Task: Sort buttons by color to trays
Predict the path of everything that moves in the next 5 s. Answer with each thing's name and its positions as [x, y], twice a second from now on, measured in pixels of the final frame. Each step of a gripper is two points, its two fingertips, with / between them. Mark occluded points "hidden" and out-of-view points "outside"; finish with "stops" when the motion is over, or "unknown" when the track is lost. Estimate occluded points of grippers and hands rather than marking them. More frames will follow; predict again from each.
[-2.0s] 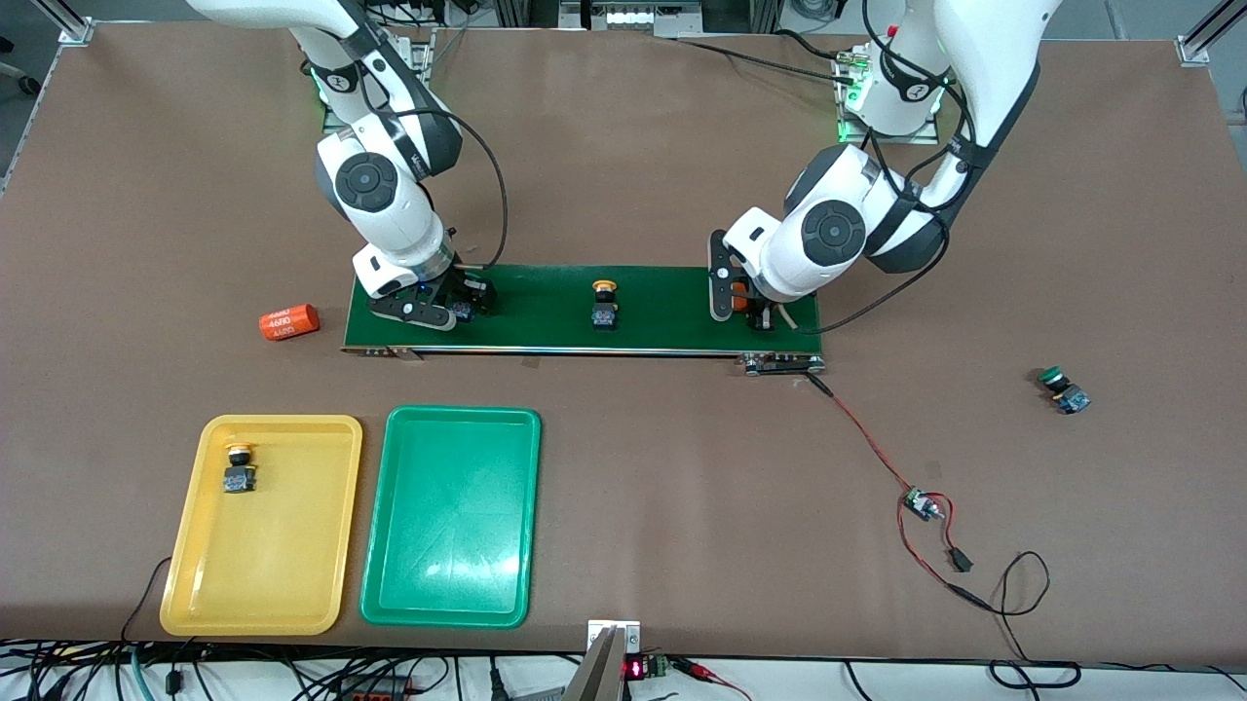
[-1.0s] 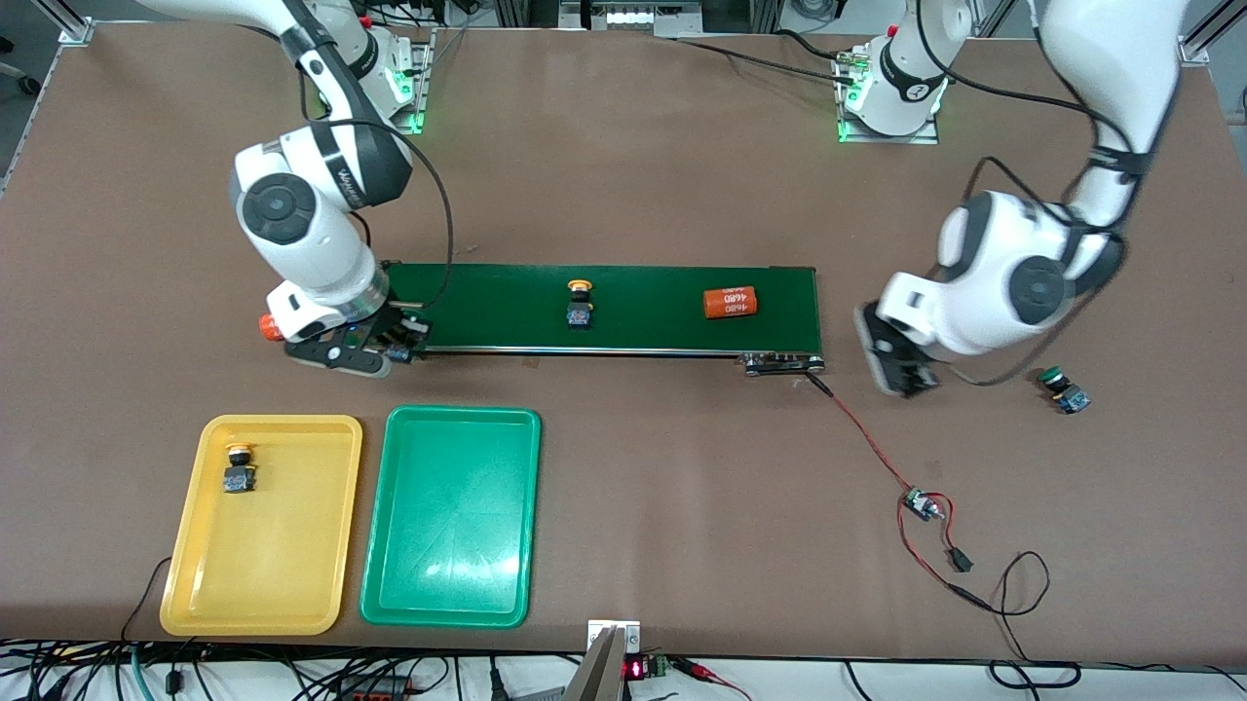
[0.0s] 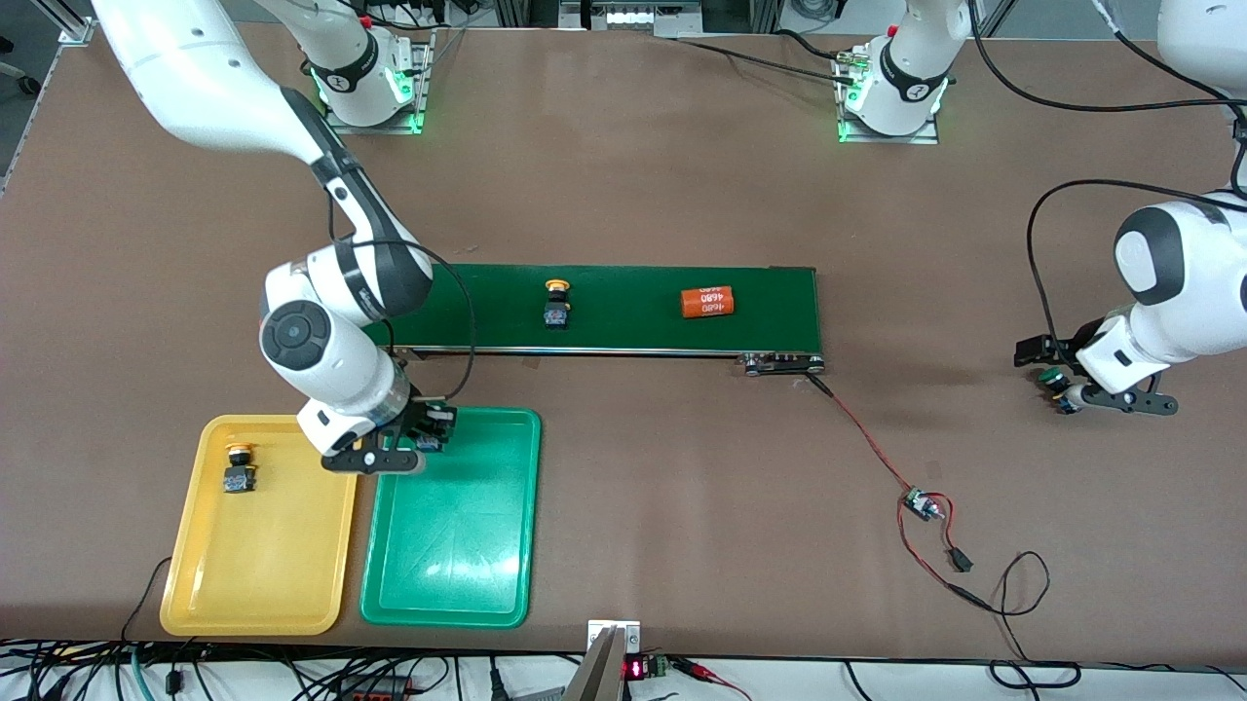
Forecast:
green push button: [431, 428] [436, 452] stops
yellow push button: [557, 304] [546, 304] [533, 304] [520, 304] [508, 304] [496, 304] [486, 303] [476, 302] [464, 303] [448, 311] [424, 323]
orange cylinder: [707, 302] [694, 302] [681, 302] [670, 302] [658, 302] [646, 302] [633, 302] [620, 302] [608, 302] [597, 302] [585, 302]
green push button: [1062, 389] [1062, 389] [1062, 389] [1062, 389] [1063, 389] [1065, 386] [1036, 369] [995, 347] [946, 327] [860, 317] [781, 307]
robot's left gripper: [1018, 362]/[1072, 370] [1036, 374]/[1088, 367] [1034, 378]/[1084, 367] [1051, 391]/[1100, 378] [1047, 397]/[1094, 384] [1054, 404]/[1085, 397] [1058, 401]/[1080, 397] [1032, 367]/[1056, 369] [924, 343]/[948, 346] [845, 328]/[869, 333] [776, 324]/[799, 329]
robot's right gripper: [419, 437]/[442, 438] [425, 466]/[447, 466] [419, 476]/[457, 476] [402, 452]/[454, 451] [366, 388]/[424, 389] [400, 328]/[456, 334] [424, 321]/[476, 328] [437, 308]/[487, 313] [454, 311]/[475, 313] [450, 314]/[470, 316] [411, 329]/[434, 332]

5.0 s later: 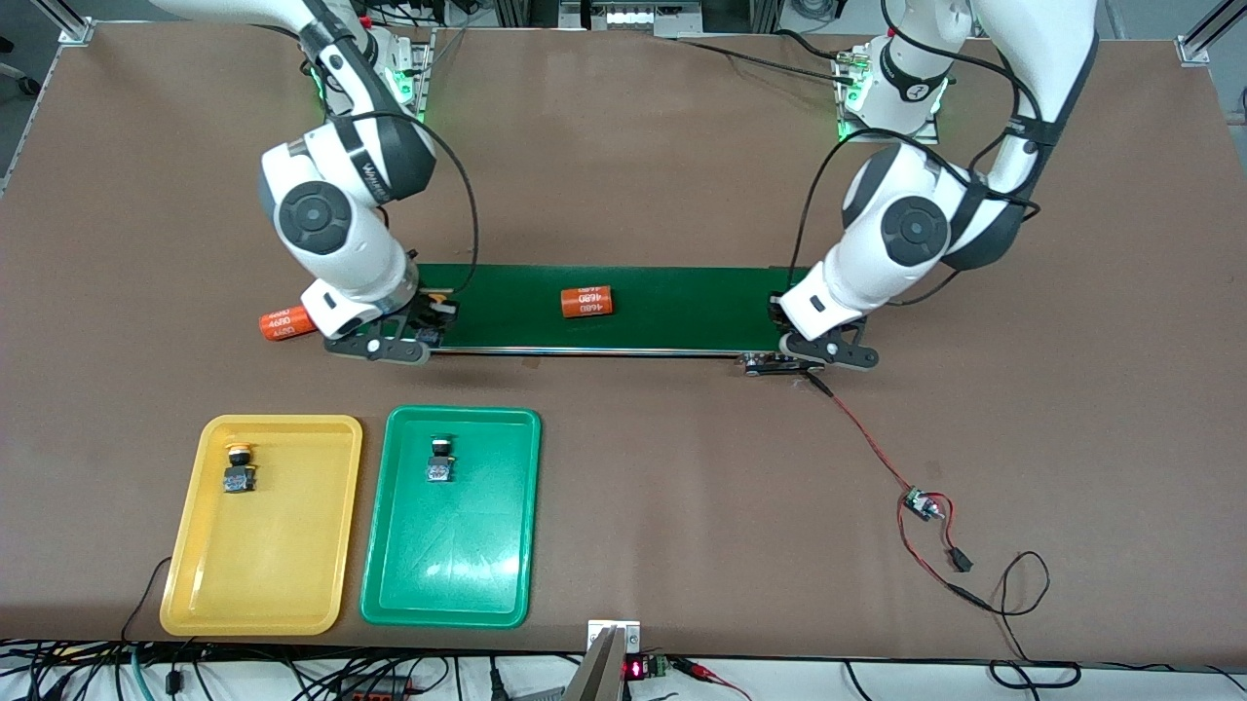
yellow push button: [433, 317] [347, 376] [276, 427] [276, 457] [282, 463] stops
orange cylinder: [586, 302] [575, 302] [562, 300] [550, 300] [538, 300] [526, 300] [515, 300] [504, 300] [494, 300] [482, 300] [470, 300]
green push button: [783, 308] [764, 304] [755, 305] [749, 307] [745, 308] [737, 308] [725, 308] [714, 308] [704, 308] [693, 308] [681, 308]
robot's left gripper: [780, 325]/[804, 330] [756, 316]/[779, 320] [752, 320]/[774, 323] [746, 321]/[789, 328] [776, 316]/[833, 323] [937, 332]/[1001, 322] [1043, 329]/[1117, 318] [1087, 296]/[1167, 289] [1087, 295]/[1166, 288] [1099, 296]/[1178, 292] [1091, 288]/[1170, 284]
robot's right gripper: [416, 326]/[439, 328] [325, 386]/[348, 389] [258, 437]/[282, 440] [261, 465]/[283, 467] [263, 467]/[294, 470] [256, 442]/[311, 449] [256, 379]/[315, 386] [284, 343]/[343, 351] [285, 342]/[344, 350] [271, 336]/[330, 346] [291, 328]/[352, 331]

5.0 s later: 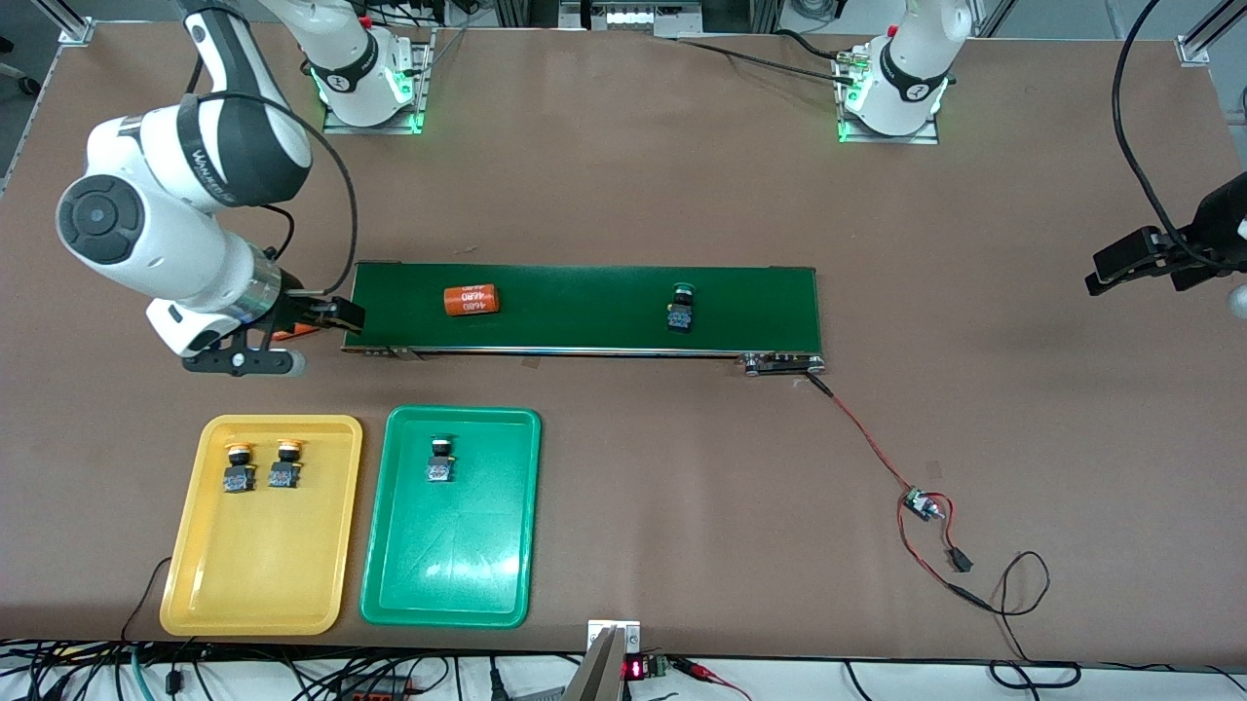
orange cylinder: [470, 300] [458, 300] [449, 300] [437, 300] [426, 300] [415, 300] [404, 300] [392, 300] [379, 298] [369, 297] [358, 293]
green push button: [680, 308] [669, 308] [658, 308] [646, 308] [636, 308] [625, 307] [613, 306] [601, 306] [590, 306] [577, 306] [566, 306]
robot's left gripper: [1091, 288]/[1170, 284] [1092, 286]/[1170, 281] [1091, 279]/[1170, 274] [1085, 288]/[1162, 284] [1075, 272]/[1152, 268] [1072, 271]/[1148, 267] [1070, 271]/[1146, 267] [1073, 271]/[1149, 266] [1085, 273]/[1160, 266] stops
robot's right gripper: [293, 328]/[354, 330] [293, 330]/[355, 327] [294, 329]/[355, 327] [289, 330]/[350, 328] [289, 330]/[350, 328] [291, 328]/[352, 329] [324, 317]/[385, 323] [392, 302]/[452, 304] [460, 285]/[514, 289] [472, 280]/[525, 283] [479, 287]/[531, 292]

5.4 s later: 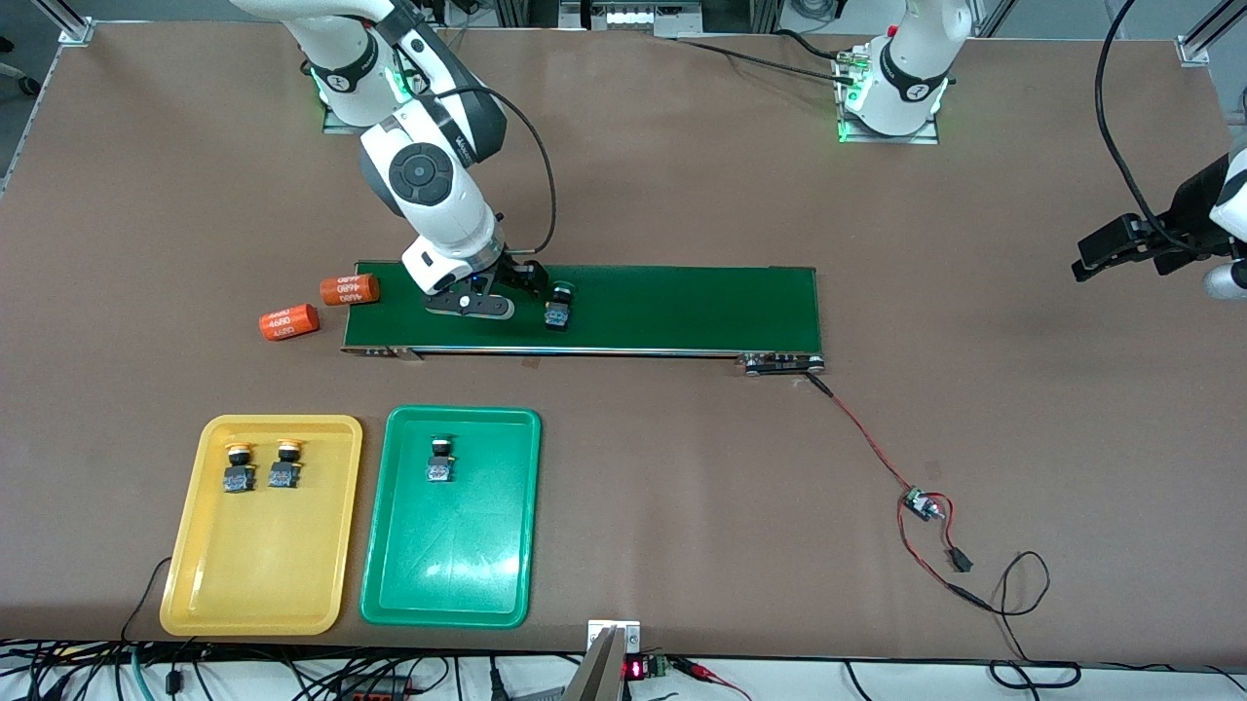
orange cylinder: [349, 290] [340, 311] [331, 332] [336, 345] [344, 350] [343, 350] [343, 350] hidden hidden hidden hidden
green push button: [557, 306] [546, 305] [535, 304] [525, 302] [519, 302] [509, 308] [485, 334] [457, 374] [452, 408] [470, 430] [482, 438]
robot's right gripper: [480, 289]/[532, 294] [483, 298]/[535, 302] [485, 304]/[536, 307] [486, 306]/[536, 309] [490, 312]/[528, 314] [493, 321]/[514, 322] [477, 344]/[501, 346] [434, 392]/[458, 392] [435, 422]/[459, 421] [455, 443]/[479, 442] [464, 449]/[488, 448]

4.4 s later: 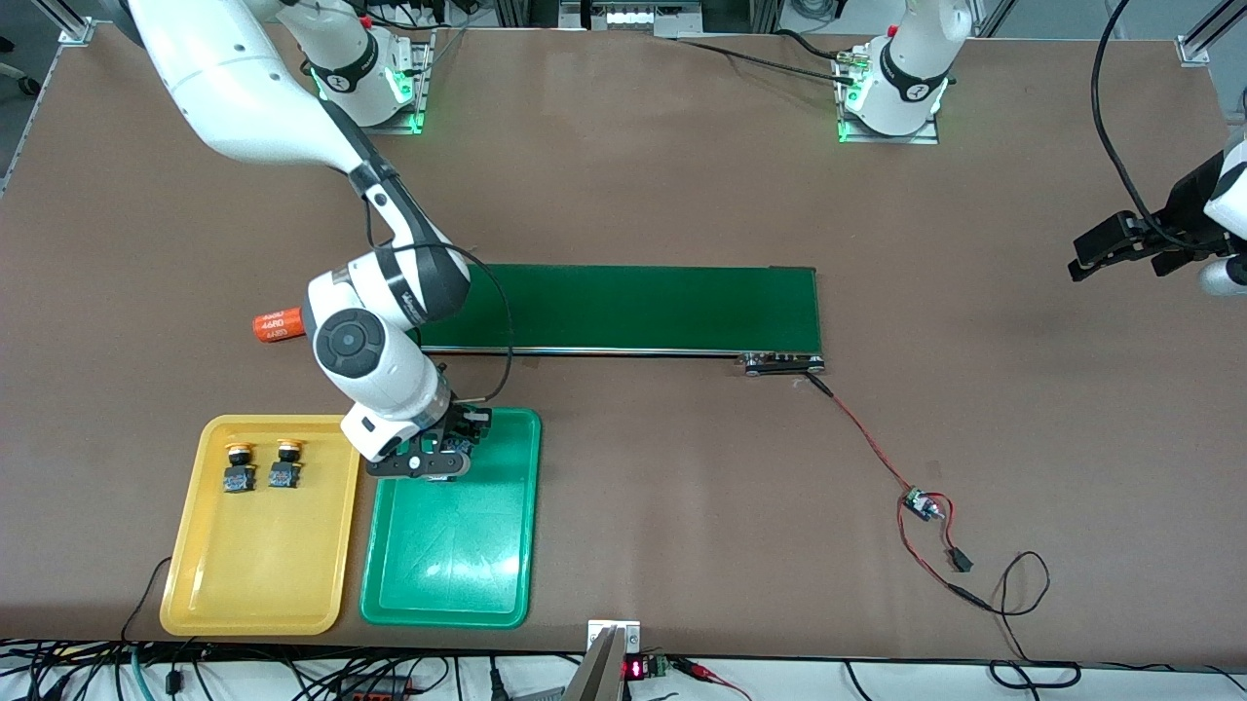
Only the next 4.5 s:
green push button: [468, 428] [481, 437] [491, 445] stops
robot's right gripper: [451, 441]/[475, 440] [464, 448]/[488, 447] [470, 456]/[493, 455] [459, 456]/[503, 452] [450, 459]/[502, 456] [380, 429]/[443, 429] [218, 368]/[290, 376] [96, 301]/[172, 314] [116, 262]/[189, 269] [143, 264]/[213, 269]

